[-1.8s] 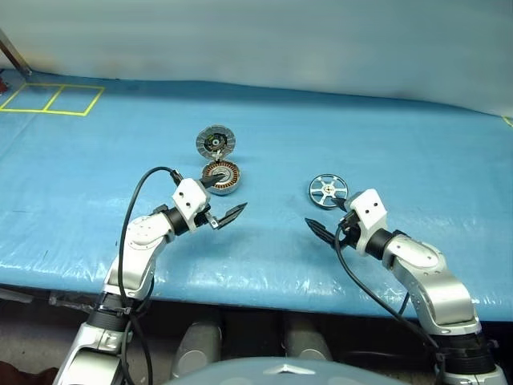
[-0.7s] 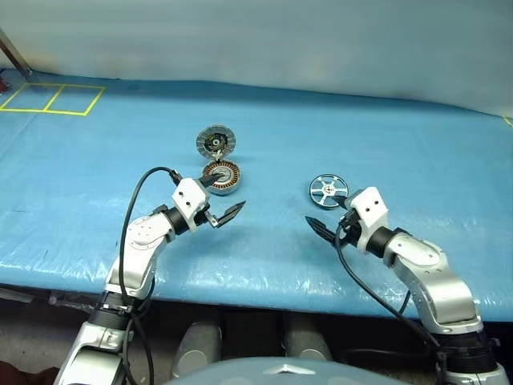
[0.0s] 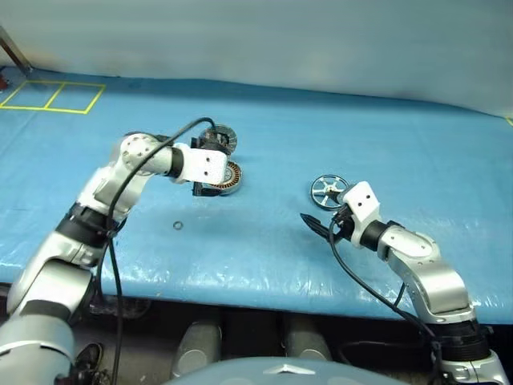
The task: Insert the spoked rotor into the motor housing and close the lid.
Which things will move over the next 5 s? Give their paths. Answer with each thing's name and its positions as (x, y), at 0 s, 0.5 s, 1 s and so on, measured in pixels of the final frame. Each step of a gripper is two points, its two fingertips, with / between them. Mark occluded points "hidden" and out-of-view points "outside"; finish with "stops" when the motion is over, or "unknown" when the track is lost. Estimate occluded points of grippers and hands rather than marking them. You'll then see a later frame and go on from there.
motor housing with copper coils: (221, 177) (221, 177) (221, 177) (221, 177) (221, 177) (218, 179) (226, 187) (240, 198) (252, 211) (251, 220) (250, 228)
round metal motor lid: (217, 140) (216, 140) (216, 140) (217, 140) (216, 140) (214, 143) (225, 150) (243, 163) (257, 176) (254, 183) (252, 188)
left gripper: (224, 159)/(224, 191) (227, 163)/(202, 183) (228, 165)/(202, 184) (228, 167)/(201, 184) (228, 168)/(203, 185) (227, 170)/(204, 191) (236, 178)/(212, 199) (249, 190)/(224, 212) (257, 200)/(234, 224) (249, 195)/(227, 229) (243, 188)/(227, 230)
right gripper: (325, 193)/(300, 213) (329, 196)/(303, 217) (330, 195)/(305, 217) (331, 194)/(306, 217) (326, 197)/(301, 219) (323, 199)/(299, 221) (327, 202)/(302, 223) (330, 203)/(304, 223) (330, 203)/(304, 222) stops

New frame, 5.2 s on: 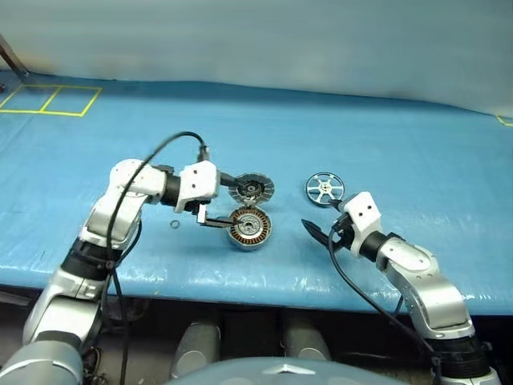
small metal ring: (177, 225) hidden (179, 223) (179, 223) (187, 225) (202, 223) (227, 205) (241, 212) (254, 219) (255, 224) (255, 225)
left gripper: (246, 184)/(240, 223) (206, 184)/(224, 209) (181, 211)/(205, 223) (172, 218)/(194, 225) (184, 221)/(195, 225) (200, 221)/(205, 224) (227, 202)/(229, 207) (241, 208)/(244, 215) (254, 214)/(256, 223) (254, 220)/(256, 227) (255, 221)/(257, 227)
right gripper: (328, 201)/(301, 219) (334, 211)/(307, 228) (336, 214)/(309, 231) (337, 214)/(309, 231) (335, 212)/(308, 229) (334, 212)/(308, 230) (329, 221)/(304, 239) (314, 227)/(290, 247) (302, 231)/(278, 253) stops

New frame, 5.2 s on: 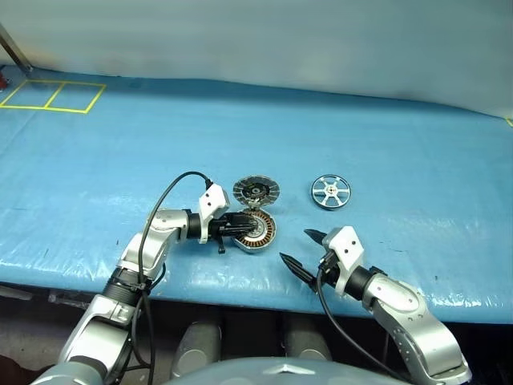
left gripper: (256, 221)/(257, 227) (257, 221)/(258, 228) (255, 219)/(257, 228) (254, 214)/(258, 226) (256, 216)/(259, 222) (259, 219)/(260, 222) (257, 215)/(258, 218) (255, 211)/(257, 214) (258, 218)/(258, 221) (256, 223)/(257, 226) (256, 214)/(256, 217)

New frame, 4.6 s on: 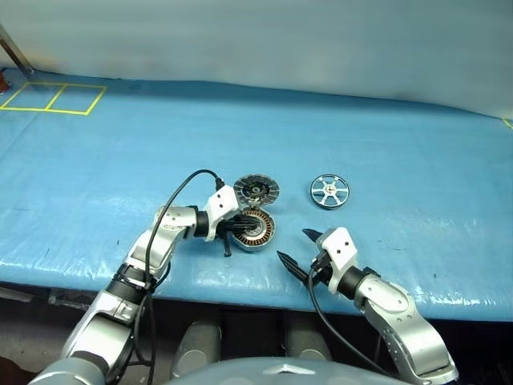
spoked rotor: (330, 191) (330, 191) (330, 191) (329, 191) (329, 191) (331, 190) (331, 188) (321, 199) (300, 214) (268, 219) (261, 224)
left gripper: (256, 222)/(256, 225) (256, 211)/(256, 214) (251, 222)/(252, 224) (250, 227)/(251, 229) (251, 228)/(252, 230) (252, 228)/(252, 231) (252, 227)/(253, 230) (252, 225)/(253, 227) (249, 225)/(250, 228) (243, 229)/(244, 232) (241, 233)/(241, 236)
right gripper: (302, 229)/(277, 251) (306, 220)/(280, 240) (320, 196)/(300, 206) (329, 188)/(315, 194) (332, 188)/(322, 194) (333, 187)/(325, 193) (333, 185)/(325, 192) (324, 197)/(317, 203) (307, 209)/(298, 218) (275, 214)/(268, 223) (267, 219)/(261, 229)

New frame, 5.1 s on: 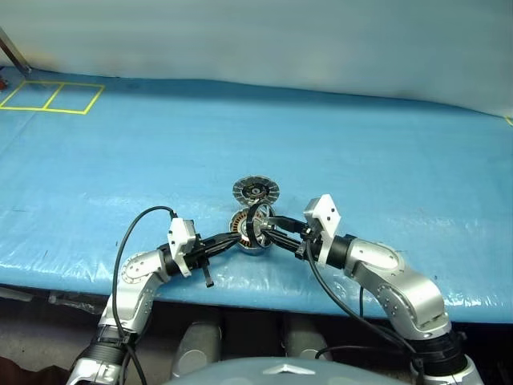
round metal motor lid: (256, 191) (256, 191) (256, 191) (256, 191) (256, 191) (253, 192) (250, 198) (248, 214) (246, 227) stops
spoked rotor: (261, 225) (261, 224) (252, 228) (252, 228) (252, 228) (251, 228) (249, 228) hidden hidden hidden hidden
left gripper: (240, 233)/(241, 237) (240, 235)/(240, 238) (240, 237)/(240, 239) (236, 237)/(237, 241) (235, 236)/(236, 239) (233, 236)/(234, 239) (226, 242)/(227, 244) (224, 244)/(225, 247) (222, 246)/(223, 249) (222, 243)/(223, 245) (223, 242)/(224, 244)
right gripper: (267, 220)/(261, 230) (268, 218)/(261, 229) (273, 212)/(258, 232) (273, 208)/(265, 219) (282, 203)/(282, 205) (282, 173)/(281, 176) (249, 175)/(248, 178) (248, 197)/(247, 200) (247, 215)/(245, 217) (255, 211)/(236, 232) (254, 210)/(236, 232)

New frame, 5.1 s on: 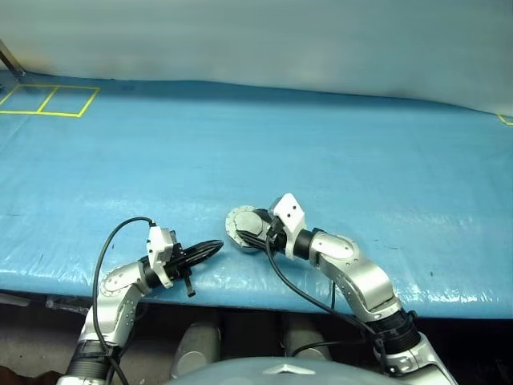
motor housing with copper coils: (248, 231) (252, 230) (252, 230) (254, 230) (256, 230) stops
round metal motor lid: (248, 226) (253, 226) (253, 226) (255, 226) (256, 226) stops
left gripper: (223, 241)/(224, 244) (223, 240)/(224, 242) (223, 241)/(224, 243) (231, 233)/(232, 235) (239, 225)/(240, 228) (245, 220)/(246, 222) (235, 232)/(236, 234) (220, 225)/(221, 227) (231, 220)/(232, 222) (239, 218)/(239, 220) (240, 221)/(240, 224)
right gripper: (253, 210)/(236, 232) (257, 209)/(241, 233) (256, 209)/(241, 233) (258, 210)/(242, 232) (259, 210)/(242, 232) (261, 211)/(244, 232) stops

